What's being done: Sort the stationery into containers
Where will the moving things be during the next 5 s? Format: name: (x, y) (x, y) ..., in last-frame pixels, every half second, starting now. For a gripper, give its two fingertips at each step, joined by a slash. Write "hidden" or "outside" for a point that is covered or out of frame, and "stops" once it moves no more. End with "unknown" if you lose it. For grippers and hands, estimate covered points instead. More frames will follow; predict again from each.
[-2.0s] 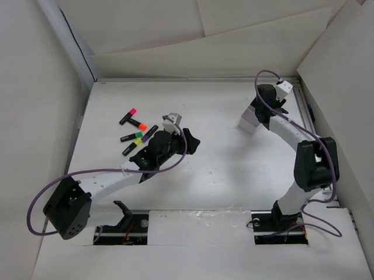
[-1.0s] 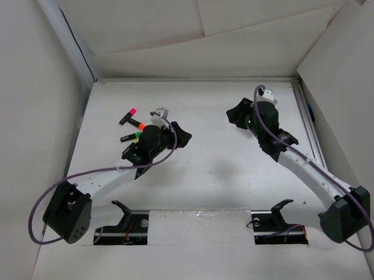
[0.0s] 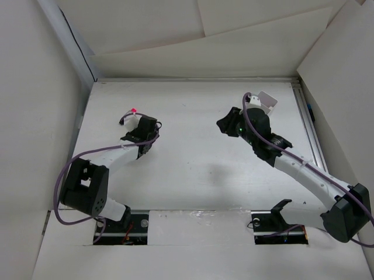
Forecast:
left gripper: (154, 133)/(151, 141) (147, 132)/(146, 142) (146, 132)/(148, 140) (147, 130)/(152, 137) (148, 130)/(153, 135) (146, 131)/(152, 135) (145, 131)/(150, 135) (146, 132)/(151, 136) (149, 133)/(153, 136) (152, 134)/(156, 137) (158, 136)/(162, 137)

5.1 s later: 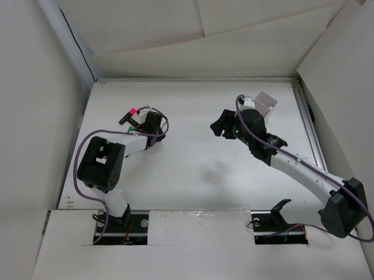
purple highlighter: hidden (197, 141) (202, 142) hidden hidden (205, 138) (209, 142) (212, 145) (213, 144) (226, 133) (244, 117)
left gripper: (160, 136)/(164, 138) (184, 141)/(185, 147) (197, 144)/(200, 150) (204, 147)/(208, 151) (207, 148)/(212, 151) (204, 147)/(209, 150) (206, 149)/(210, 152) (209, 150)/(213, 154) (210, 150)/(214, 154) (214, 149)/(215, 152) (209, 148)/(209, 151)
right gripper: (210, 126)/(217, 136) (212, 125)/(221, 134) (213, 124)/(223, 133) (215, 124)/(224, 132) (218, 123)/(227, 132) (216, 127)/(226, 134) (211, 131)/(221, 136) (209, 133)/(219, 137) (212, 133)/(217, 136) (228, 121)/(232, 125) (245, 109)/(249, 113)

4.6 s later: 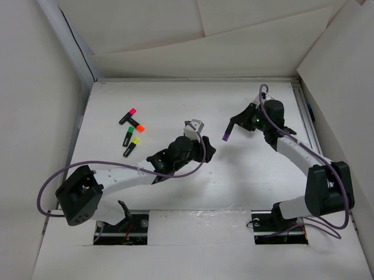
purple highlighter: (228, 131) (247, 115) hidden hidden hidden hidden hidden hidden hidden hidden hidden
left gripper: (215, 149)/(215, 152) (208, 148)/(208, 151) (203, 146)/(202, 149) (201, 144)/(201, 147) (200, 144)/(199, 147) (188, 139)/(187, 144) (171, 134)/(169, 140) (154, 128)/(150, 136) (146, 123)/(141, 133) (147, 122)/(140, 133) (148, 121)/(139, 133)
right gripper: (230, 120)/(234, 123) (248, 107)/(252, 111) (255, 102)/(259, 106) (247, 107)/(251, 110) (248, 104)/(252, 110) (243, 109)/(248, 116) (234, 119)/(239, 127) (225, 129)/(230, 137) (221, 132)/(227, 140) stops

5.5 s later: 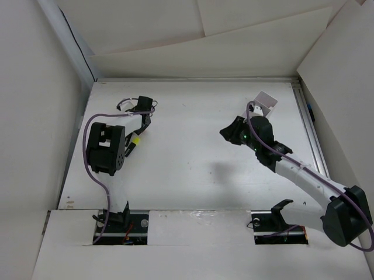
orange highlighter: hidden hidden (161, 124) (177, 125) (184, 128) (185, 132) (196, 123) (256, 101) (261, 105) (254, 103) hidden
left gripper: (146, 125)/(140, 131) (151, 131)/(147, 135) (162, 131)/(161, 135) (178, 133)/(178, 136) (184, 136)/(183, 140) (185, 139)/(184, 142) (188, 141)/(187, 143) (189, 140)/(189, 143) (189, 141)/(189, 143) (189, 141)/(189, 143) (182, 133)/(181, 136)
right gripper: (220, 131)/(226, 140) (220, 130)/(227, 139) (215, 132)/(223, 139) (200, 122)/(210, 128) (186, 122)/(197, 127) (181, 124)/(190, 127) (194, 113)/(200, 117) (257, 96)/(262, 100) (261, 99)/(265, 102) (252, 99)/(257, 103) (247, 105)/(250, 111)

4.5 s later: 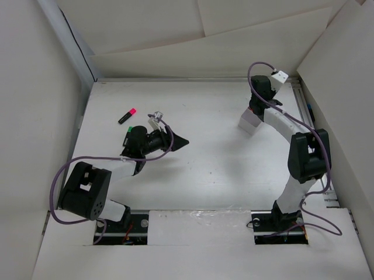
pink highlighter: (127, 116) (127, 116) (127, 116) hidden hidden (127, 116) (128, 116) (128, 115) (129, 115) (144, 119) (168, 128)
left gripper: (189, 141)/(189, 143) (182, 133)/(181, 136) (172, 123)/(170, 127) (153, 114)/(145, 122) (143, 110)/(129, 118) (139, 109)/(128, 110) (135, 110)/(126, 110) (134, 112)/(126, 112) (133, 113)/(127, 113) (147, 117)/(143, 118) (170, 126)/(169, 128)
right gripper: (251, 99)/(257, 103) (247, 105)/(249, 111) (238, 112)/(239, 122) (226, 122)/(229, 131) (217, 128)/(223, 137) (217, 128)/(222, 138) (216, 129)/(221, 138) (216, 129)/(221, 138) (215, 128)/(221, 138) (213, 130)/(220, 138) (209, 132)/(218, 139)

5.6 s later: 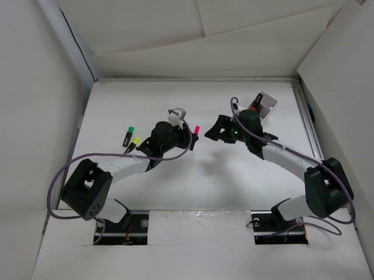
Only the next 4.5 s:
pink highlighter: (195, 138) (197, 141) (199, 144) (199, 144) (202, 141) (218, 130) (242, 119) (260, 111) hidden hidden
left gripper: (195, 135)/(198, 139) (198, 138)/(200, 142) (199, 141)/(202, 144) (200, 140)/(203, 144) (201, 140)/(204, 144) (204, 141)/(203, 144) (204, 142)/(203, 144) (204, 142)/(203, 145) (203, 141)/(202, 144) (201, 139)/(200, 142)
right gripper: (205, 135)/(216, 141) (199, 133)/(210, 138) (195, 131)/(206, 137) (196, 133)/(203, 137) (199, 131)/(206, 135) (217, 121)/(222, 125) (241, 113)/(246, 116) (257, 108)/(262, 112) (247, 114)/(252, 119) (243, 119)/(248, 125)

